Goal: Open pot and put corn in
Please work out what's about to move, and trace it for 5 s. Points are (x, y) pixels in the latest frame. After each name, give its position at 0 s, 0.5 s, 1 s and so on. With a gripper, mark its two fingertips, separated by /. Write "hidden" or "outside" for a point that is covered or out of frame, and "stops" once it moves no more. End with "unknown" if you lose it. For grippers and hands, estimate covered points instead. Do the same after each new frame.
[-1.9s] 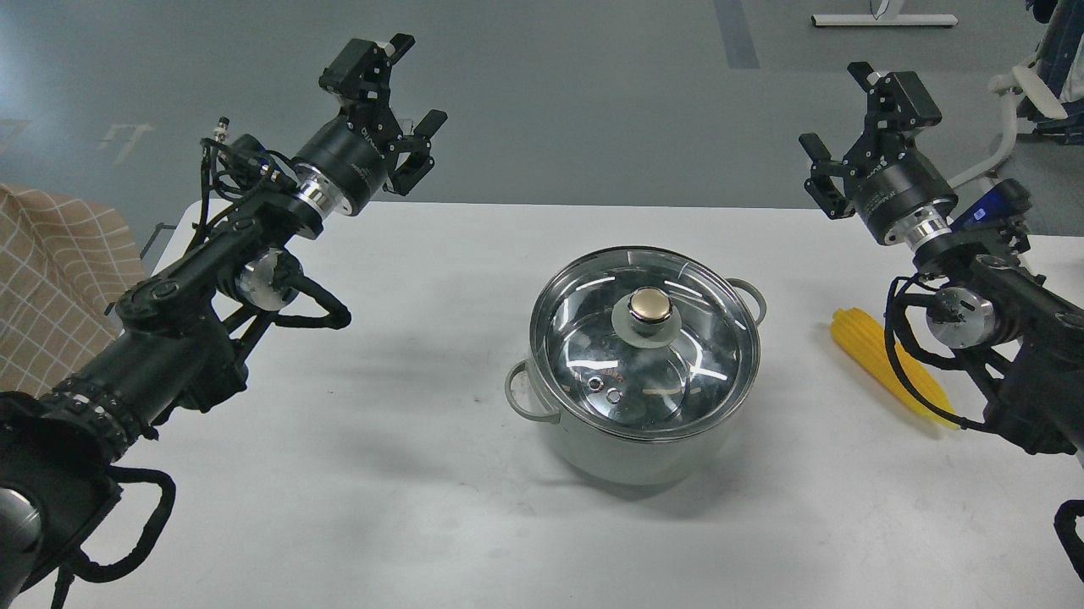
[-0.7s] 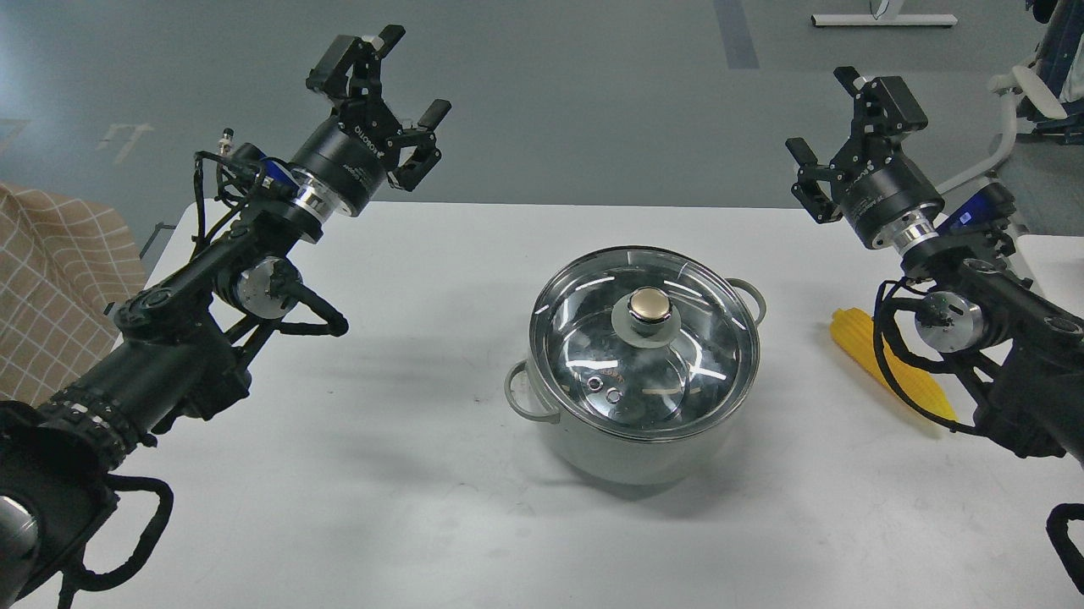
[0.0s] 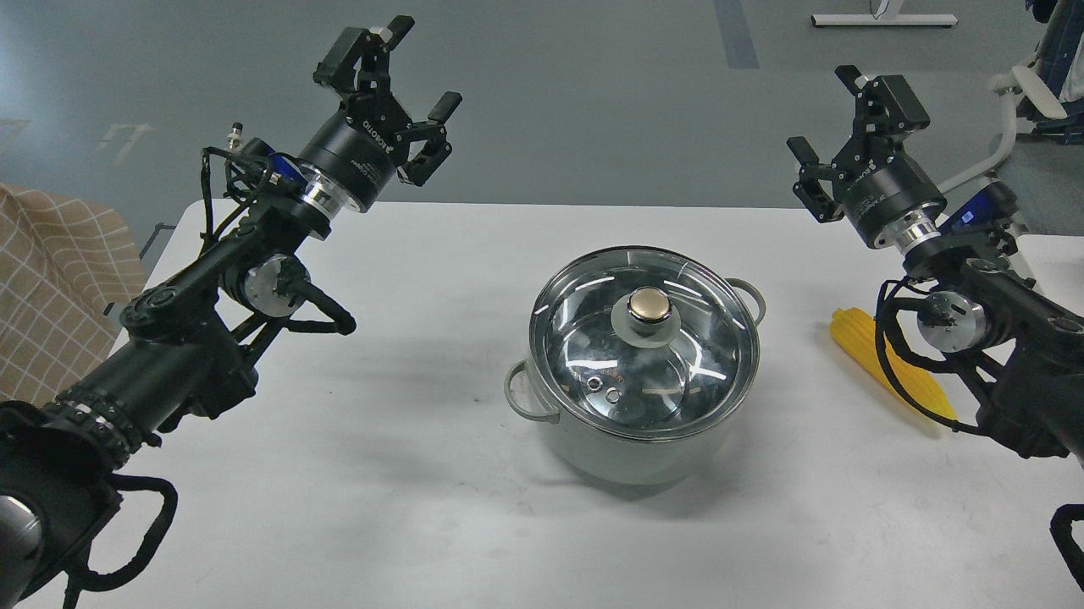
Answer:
glass lid with brass knob: (644, 342) (644, 342) (644, 342) (644, 342) (644, 342) (644, 342) (631, 328) (561, 256) (428, 204) (328, 301) (300, 356)
robot's left gripper: (405, 24)/(453, 94) (405, 21)/(453, 91) outside/(452, 47) (669, 159)/(625, 124) (704, 318)/(670, 253) (696, 344)/(664, 285) (676, 305)/(676, 305) (676, 244)/(676, 244) (452, 161)/(452, 161) (323, 258)/(323, 258) (306, 317)/(304, 316)
robot's right gripper: (837, 76)/(791, 141) (836, 77)/(790, 143) (856, 80)/(811, 145) (884, 89)/(839, 154) (891, 100)/(846, 164) (886, 108)/(842, 171) (885, 109)/(841, 172) (885, 109)/(841, 172) (885, 111)/(841, 174) (882, 118)/(839, 181) (881, 127)/(839, 188)

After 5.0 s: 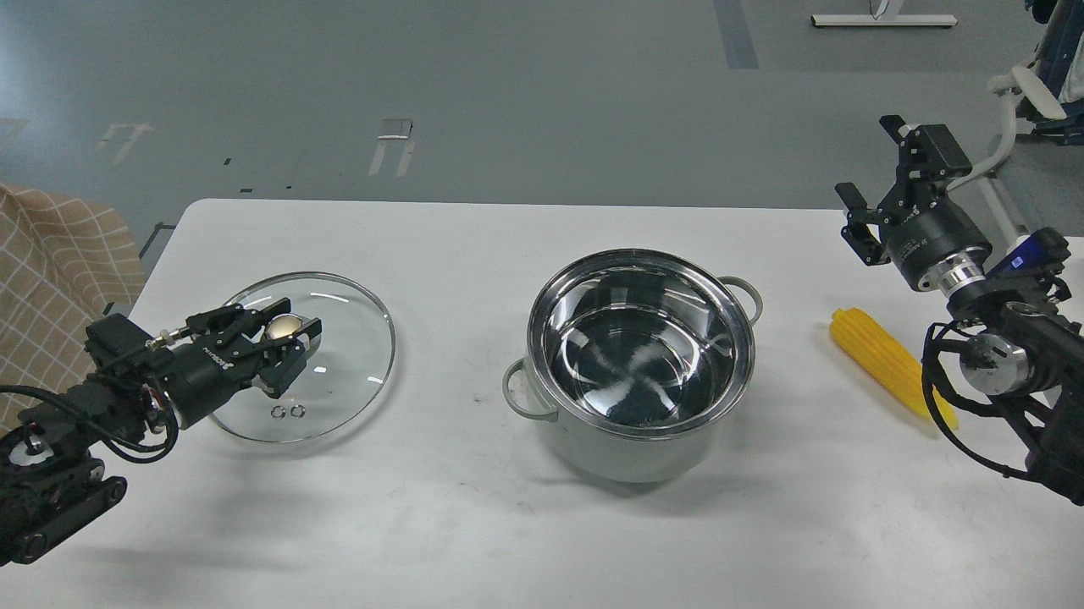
yellow corn cob: (893, 365) (893, 365) (893, 365) (893, 365) (893, 365) (893, 365) (894, 359) (835, 234) (708, 224) (682, 277) (656, 330)
robot's left gripper: (306, 318)/(303, 316) (319, 332)/(295, 321) (319, 328)/(273, 310) (255, 66)/(236, 102) outside outside outside stops
robot's right gripper: (881, 127)/(839, 189) (883, 131)/(841, 192) (884, 132)/(842, 193) (877, 129)/(877, 183) (907, 294)/(967, 279) (881, 356)/(932, 331) (873, 362)/(875, 360) (858, 224)/(860, 222) (655, 248)/(658, 245) (626, 339)/(643, 311) (621, 349)/(649, 306)

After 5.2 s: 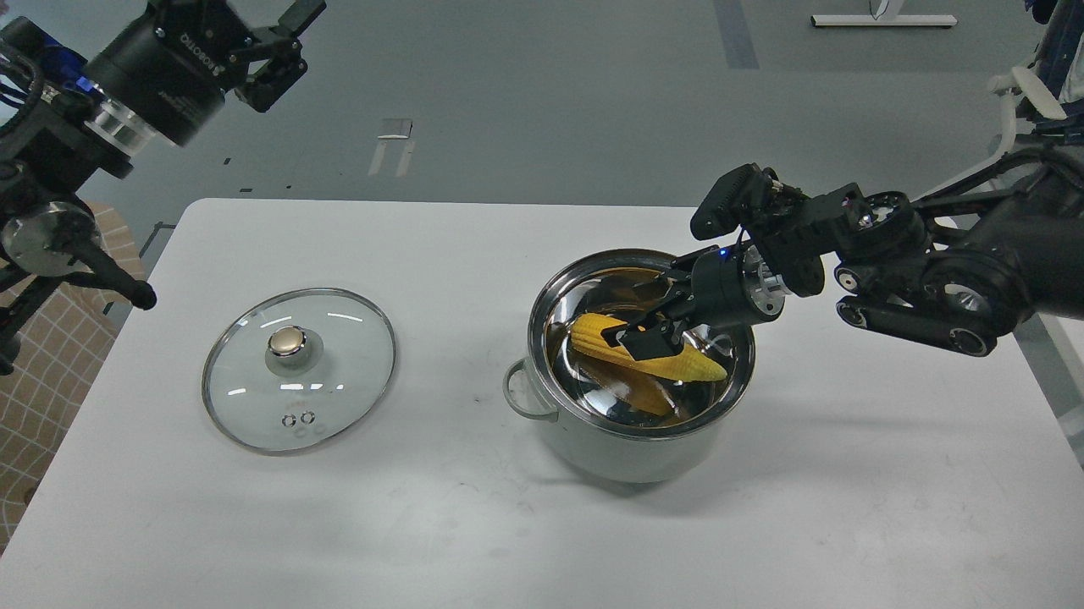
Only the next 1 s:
robot's left gripper: outside outside/(342, 16) (366, 15)/(415, 88)
robot's right gripper: (615, 341)/(648, 295) (659, 84)/(712, 84) (782, 20)/(770, 90)

